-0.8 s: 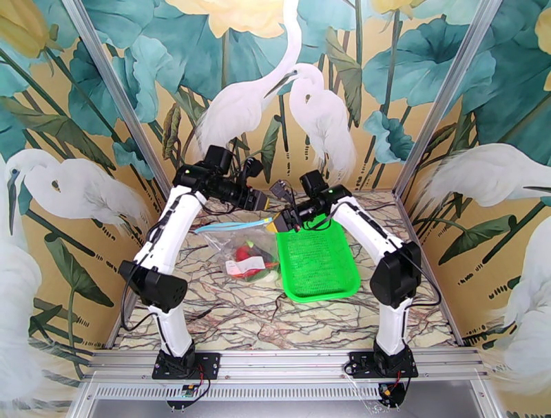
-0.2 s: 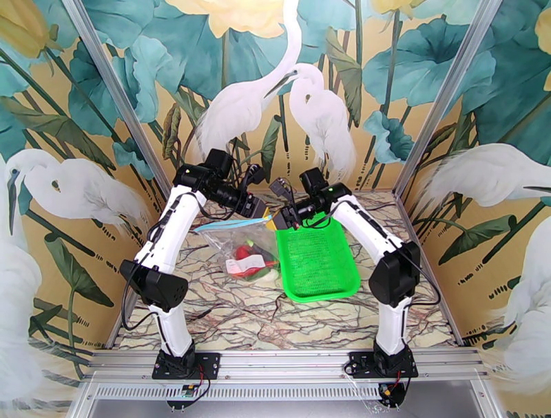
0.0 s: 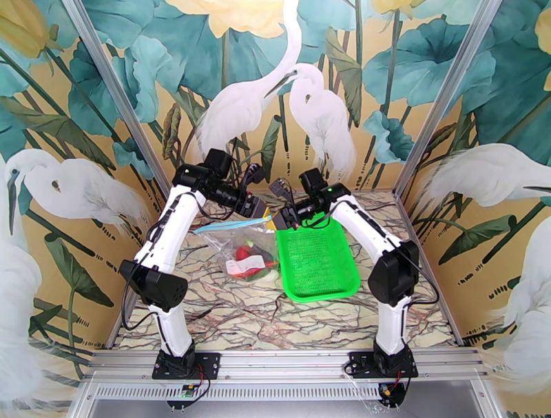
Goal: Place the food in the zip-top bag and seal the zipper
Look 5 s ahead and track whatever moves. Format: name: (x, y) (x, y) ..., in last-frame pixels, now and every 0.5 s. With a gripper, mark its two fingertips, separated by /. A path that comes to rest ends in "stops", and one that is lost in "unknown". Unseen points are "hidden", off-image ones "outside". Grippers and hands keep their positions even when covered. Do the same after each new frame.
clear zip-top bag of vegetables: (244, 249) (244, 249) (244, 249) (244, 248) (245, 246) (246, 243) (249, 242) (251, 240) (251, 239) (250, 238) (244, 242)
left gripper: (269, 218)/(269, 212) (269, 219)/(269, 216) (267, 220)/(268, 218) (261, 221)/(262, 218) (255, 221)/(256, 218) (244, 219)/(244, 217) (233, 218)/(233, 215) (227, 217)/(227, 214) (220, 216)/(220, 213) (215, 215)/(215, 212) (205, 218)/(205, 215)
right gripper: (266, 226)/(265, 224) (266, 225)/(265, 223) (266, 224)/(265, 222) (268, 223)/(267, 220) (269, 221)/(268, 218) (273, 218)/(272, 216) (279, 216)/(278, 213) (283, 214)/(282, 212) (283, 214)/(282, 212) (282, 213)/(282, 211) (277, 224)/(276, 221)

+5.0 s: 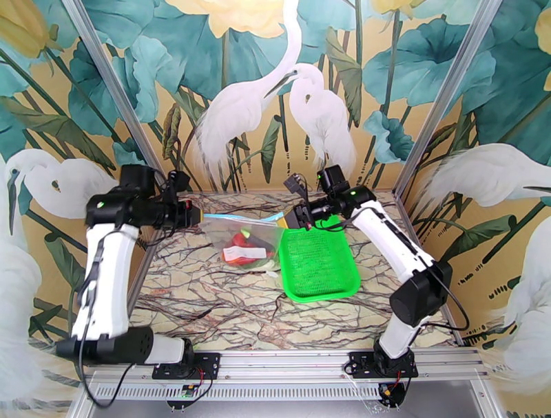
left gripper: (205, 218)/(205, 215) (207, 221)/(208, 214) (211, 212)/(215, 207) (213, 220)/(212, 212) (215, 233)/(210, 225) (216, 245)/(211, 238) stops
right gripper: (277, 224)/(276, 221) (278, 220)/(278, 217) (292, 214)/(292, 209) (336, 221)/(337, 215) (362, 228)/(365, 222) (359, 237)/(363, 231) (357, 241)/(362, 234) (350, 244)/(355, 238) stops

